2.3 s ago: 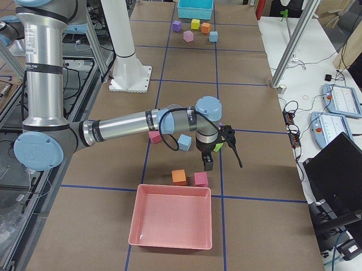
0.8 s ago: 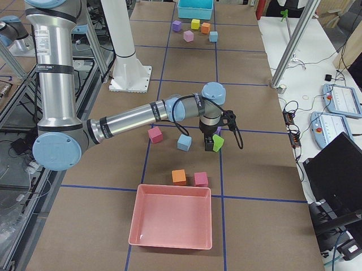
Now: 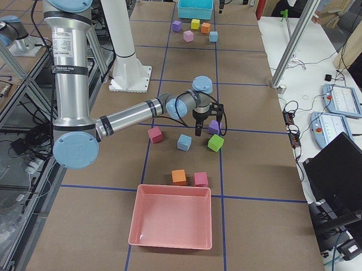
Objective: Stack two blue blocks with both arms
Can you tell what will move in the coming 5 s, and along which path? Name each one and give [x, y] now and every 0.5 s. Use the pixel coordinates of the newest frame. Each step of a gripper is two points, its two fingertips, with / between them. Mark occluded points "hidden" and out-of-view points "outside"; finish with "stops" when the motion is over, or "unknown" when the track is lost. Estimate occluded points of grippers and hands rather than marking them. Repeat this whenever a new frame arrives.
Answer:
left gripper: [198, 136]/[199, 132] [195, 140]/[196, 136] [192, 144]/[193, 140] [189, 146]/[190, 141] [186, 146]/[187, 141] [184, 148]/[186, 141] [182, 149]/[184, 142] [182, 150]/[184, 142] [183, 151]/[184, 142] [184, 149]/[184, 141] [183, 146]/[184, 139]
right gripper: [221, 14]/[221, 11] [220, 18]/[220, 15] [219, 22]/[219, 19] [218, 23]/[218, 20] [218, 23]/[218, 20] [218, 23]/[218, 20] [217, 24]/[217, 21] [217, 24]/[217, 21] [217, 25]/[217, 23] [216, 28]/[216, 25] [216, 32]/[216, 29]

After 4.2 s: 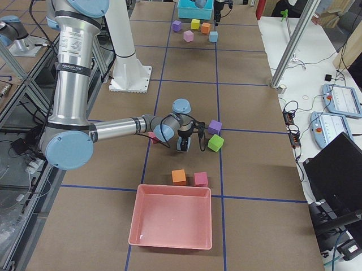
light blue block: [183, 143] [183, 141] [182, 139] [185, 130] [189, 119] [190, 107] [190, 96] [191, 85] [195, 79] [200, 77] [199, 77]
light blue block: [213, 37] [213, 37] [213, 37] [213, 37] [213, 37] [214, 37] [214, 37] [215, 36] [218, 34] [221, 35] [220, 36]
left gripper: [184, 151]/[184, 142] [184, 148]/[184, 140] [183, 145]/[183, 138] [187, 136]/[187, 129] [192, 124]/[191, 117] [192, 112]/[192, 106] [193, 100]/[192, 94] [194, 90]/[193, 84] [197, 84]/[196, 79] [202, 81]/[202, 76] [201, 80]/[201, 75]
right gripper: [217, 26]/[217, 23] [216, 30]/[216, 27] [216, 33]/[216, 30] [216, 36]/[216, 32] [215, 38]/[215, 34] [215, 38]/[215, 34] [216, 39]/[216, 35] [217, 38]/[217, 34] [219, 36]/[219, 32] [222, 37]/[222, 33] [221, 38]/[221, 34]

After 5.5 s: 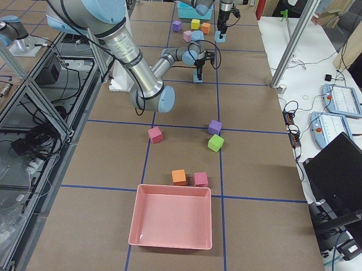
left gripper: [200, 80]/[200, 75] [201, 80]/[200, 75] [202, 80]/[201, 75] [209, 84]/[209, 79] [215, 88]/[215, 84] [220, 92]/[220, 87] [224, 95]/[224, 91] stops
right gripper: [221, 39]/[221, 35] [221, 39]/[221, 35] [221, 38]/[221, 35] [220, 40]/[220, 36] [216, 46]/[216, 42] [211, 56]/[211, 52] [205, 66]/[205, 62] [202, 71]/[202, 66] [201, 72]/[201, 67] [203, 68]/[203, 63] [206, 62]/[206, 58]

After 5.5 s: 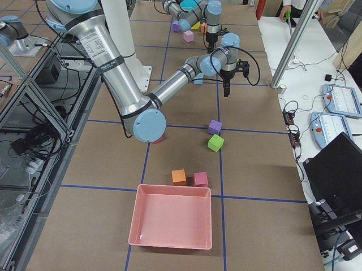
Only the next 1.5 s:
left gripper: [226, 97]/[226, 93] [237, 109]/[237, 104] [236, 132]/[236, 127] [234, 157]/[233, 152]
right gripper: [210, 56]/[210, 52] [223, 43]/[223, 39] outside outside

